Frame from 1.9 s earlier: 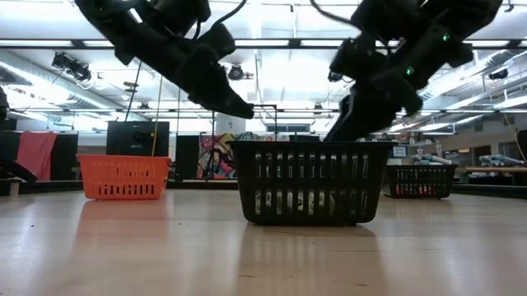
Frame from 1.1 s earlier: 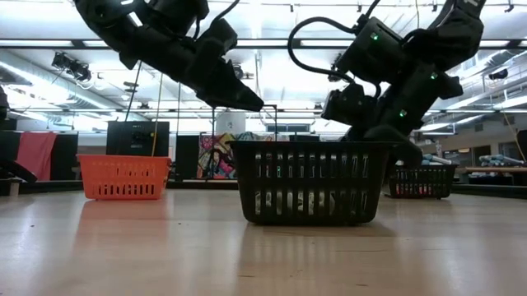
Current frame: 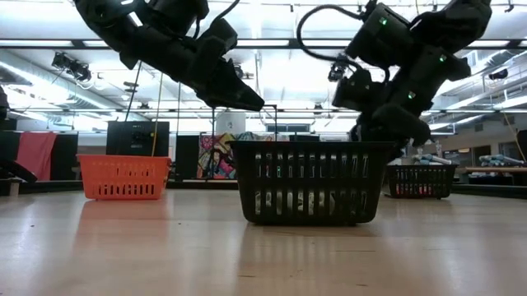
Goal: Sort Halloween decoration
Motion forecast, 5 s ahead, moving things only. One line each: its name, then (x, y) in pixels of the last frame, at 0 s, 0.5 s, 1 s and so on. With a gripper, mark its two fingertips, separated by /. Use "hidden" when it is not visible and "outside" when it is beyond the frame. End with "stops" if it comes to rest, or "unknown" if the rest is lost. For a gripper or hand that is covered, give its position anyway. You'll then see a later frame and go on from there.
robot's left gripper: (262, 107)/(264, 103) (261, 108)/(263, 104) (261, 108)/(263, 104) (261, 108)/(263, 104) (252, 123)/(254, 120) (255, 119)/(257, 115) (255, 119)/(257, 115) (257, 116)/(259, 112) stops
robot's right gripper: (345, 183)/(341, 182) (349, 194)/(346, 191) (351, 203)/(349, 201) (348, 184)/(345, 182) (332, 126)/(326, 129) (320, 121)/(311, 128) (316, 158)/(312, 157) (316, 176)/(312, 175) (319, 195)/(315, 192) (321, 200)/(320, 198) (322, 187)/(321, 186)

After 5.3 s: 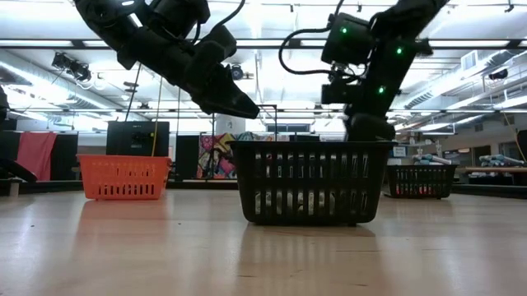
small black decoration: hidden hidden (312, 99) (306, 87) (299, 77) (291, 67) (291, 65) (293, 64) (281, 92) (234, 116) hidden
robot's left gripper: (257, 115)/(259, 112) (257, 115)/(259, 112) (260, 110)/(258, 105) (283, 85)/(280, 94) (288, 68)/(286, 83) (291, 57)/(289, 74) (291, 57)/(290, 66) (290, 63)/(290, 64) (287, 76)/(286, 77) (223, 118)/(222, 119) (164, 115)/(163, 115)
robot's right gripper: (342, 164)/(342, 163) (374, 146)/(374, 145) (335, 114)/(335, 115) (311, 83)/(310, 86) (307, 79)/(307, 82) (297, 64)/(297, 68) (295, 61)/(294, 65) (295, 63)/(295, 69) (310, 60)/(309, 74) (331, 117)/(332, 123) (325, 125)/(327, 131)

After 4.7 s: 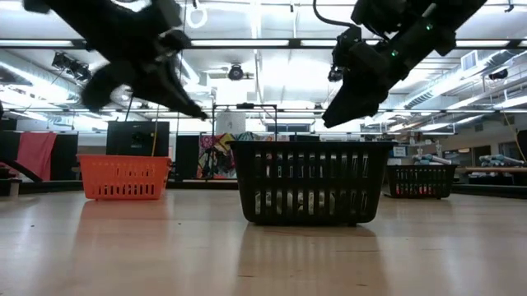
robot's left gripper: (195, 110)/(194, 111) (141, 130)/(140, 131) (161, 125)/(157, 129) (213, 140)/(210, 143) (225, 145)/(225, 148) (228, 142)/(228, 146) (227, 143)/(227, 146) (227, 142)/(227, 146) (231, 138)/(232, 142) stops
robot's right gripper: (324, 119)/(327, 125) (324, 125)/(327, 132) (322, 122)/(324, 128) (316, 130)/(316, 135) (296, 183)/(296, 184) (299, 200)/(299, 198) (310, 194)/(309, 193) (326, 172)/(326, 171) (344, 186)/(343, 185) (345, 206)/(344, 204) (347, 201)/(346, 200)

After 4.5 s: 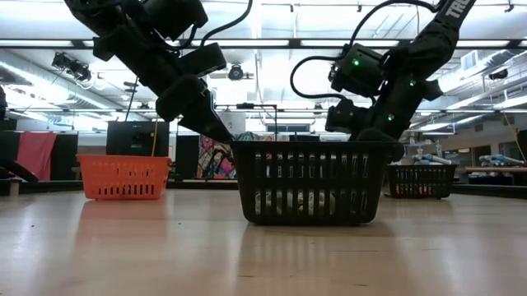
robot's left gripper: (231, 138)/(232, 142) (231, 139)/(232, 142) (231, 138)/(232, 142) (231, 139)/(231, 143) (230, 140)/(230, 144) (230, 140)/(230, 144) (230, 140)/(229, 144) (229, 140)/(228, 145) (240, 173)/(240, 179) (249, 183)/(250, 186) (253, 197)/(253, 201)
robot's right gripper: (345, 206)/(344, 204) (347, 201)/(346, 200) (345, 189)/(343, 188) (360, 168)/(358, 164) (387, 144)/(387, 140) (393, 158)/(394, 154) (322, 147)/(321, 148) (284, 172)/(280, 172) (288, 179)/(285, 179) stops

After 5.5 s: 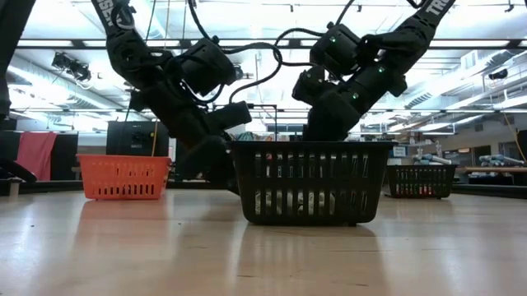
translucent orange mini pumpkin: hidden hidden (271, 132) (270, 124) (249, 143) (196, 201) (164, 209) stops
robot's left gripper: (251, 193)/(251, 197) (276, 143)/(277, 150) (277, 127)/(278, 135) (278, 116)/(280, 123) (277, 122)/(279, 128) (253, 171)/(252, 175) (180, 145)/(169, 141) (186, 178)/(155, 179) (182, 210)/(151, 218) (181, 215)/(152, 224) (175, 214)/(159, 219)
robot's right gripper: (289, 160)/(288, 163) (274, 145)/(283, 153) (270, 120)/(278, 130) (268, 115)/(275, 124) (278, 127)/(283, 132) (295, 157)/(295, 161) (301, 164)/(302, 166) (296, 160)/(296, 162) (300, 164)/(301, 165) (304, 167)/(304, 168) (305, 164)/(306, 166)

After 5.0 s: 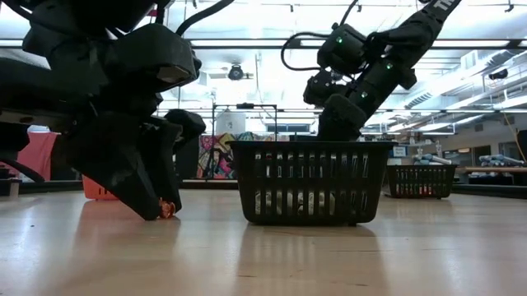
translucent orange mini pumpkin: (163, 209) (200, 181) hidden hidden hidden hidden hidden hidden hidden hidden hidden
robot's left gripper: (175, 214)/(159, 219) (207, 180)/(200, 188) (262, 151)/(260, 157) (312, 132)/(313, 137) (362, 132)/(365, 136) (397, 143)/(403, 147) (396, 141)/(407, 148) (367, 134)/(372, 140) (314, 124)/(316, 127) (276, 143)/(275, 147) (260, 157)/(259, 161)
robot's right gripper: (305, 164)/(306, 166) (308, 136)/(309, 139) (337, 122)/(338, 125) (350, 124)/(353, 125) (382, 106)/(388, 105) (384, 101)/(390, 101) (384, 101)/(390, 101) (385, 103)/(391, 103) (364, 107)/(365, 109) (334, 132)/(332, 133) (319, 170)/(313, 171)

